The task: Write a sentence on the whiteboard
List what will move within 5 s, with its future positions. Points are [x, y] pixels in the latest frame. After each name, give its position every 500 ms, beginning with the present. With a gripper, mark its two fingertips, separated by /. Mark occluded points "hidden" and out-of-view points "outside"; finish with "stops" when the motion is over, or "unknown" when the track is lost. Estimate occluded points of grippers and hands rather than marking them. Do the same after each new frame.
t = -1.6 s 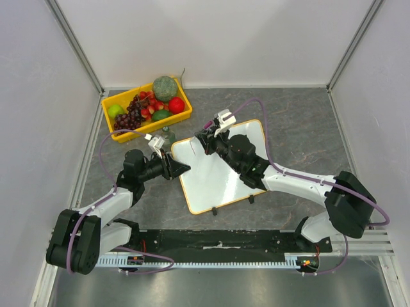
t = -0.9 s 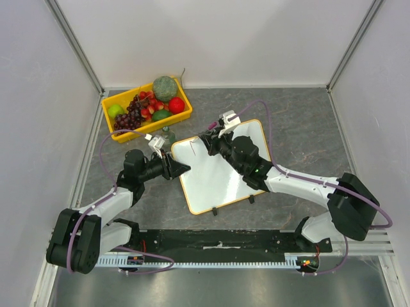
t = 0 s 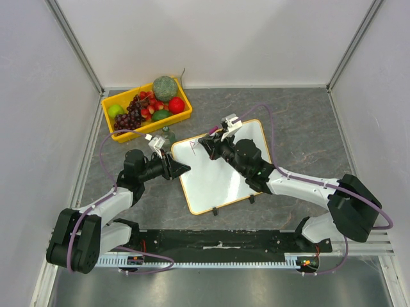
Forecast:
white marker with magenta cap: [206, 138] [209, 137] [213, 137] [212, 139] [213, 141] [214, 138] [214, 134] [217, 133] [218, 132] [218, 134] [218, 136]
robot's right gripper: [203, 137]/[203, 137] [213, 134]/[213, 134] [211, 137]/[211, 137] [209, 140]/[209, 140] [212, 142]/[212, 142] [211, 134]/[211, 134] [210, 136]/[210, 136] [214, 133]/[214, 133] [215, 133]/[215, 133] [214, 134]/[214, 134] [214, 138]/[214, 138]

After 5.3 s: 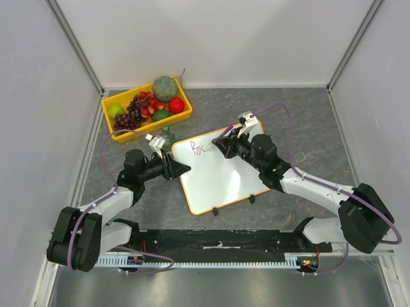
white marker with magenta cap: [218, 138] [220, 138] [221, 135] [222, 134] [222, 133] [222, 135] [223, 136] [220, 125] [220, 130] stops
robot's right gripper: [216, 139]/[216, 139] [214, 141]/[214, 141] [215, 135]/[215, 135] [219, 135]/[219, 135] [219, 133]/[219, 133] [219, 137]/[219, 137] [219, 137]/[219, 137] [216, 126]/[216, 126] [218, 132]/[218, 132] stops

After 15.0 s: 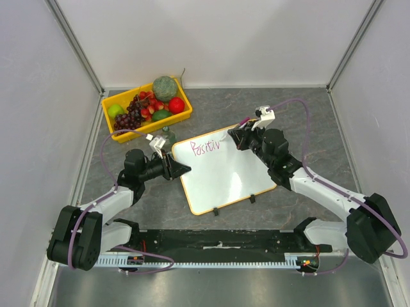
white marker with magenta cap: [234, 129] [236, 135] [235, 130] [234, 127] [236, 127] [239, 128] [240, 129] [243, 128] [242, 130] [242, 133] [242, 135]
robot's right gripper: [232, 130]/[232, 130] [233, 136]/[233, 136] [232, 132]/[232, 132] [232, 128]/[232, 128] [235, 128]/[235, 128] [236, 129]/[236, 129] [238, 129]/[238, 129] [240, 128]/[240, 128] [237, 128]/[237, 128] [238, 134]/[238, 134] [239, 136]/[239, 136]

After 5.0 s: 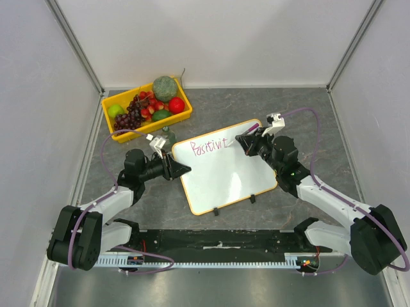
white marker with magenta cap: [242, 135] [243, 127] [243, 128] [247, 133] [248, 128] [248, 128] [248, 136] [248, 137] [251, 135] [257, 130] [258, 127]
robot's right gripper: [239, 136]/[239, 136] [241, 128]/[241, 128] [241, 129]/[241, 129] [244, 135]/[244, 135] [245, 127]/[245, 127] [245, 129]/[245, 129] [245, 137]/[245, 137] [243, 142]/[243, 142] [247, 134]/[247, 134] [254, 130]/[254, 130] [255, 128]/[255, 128]

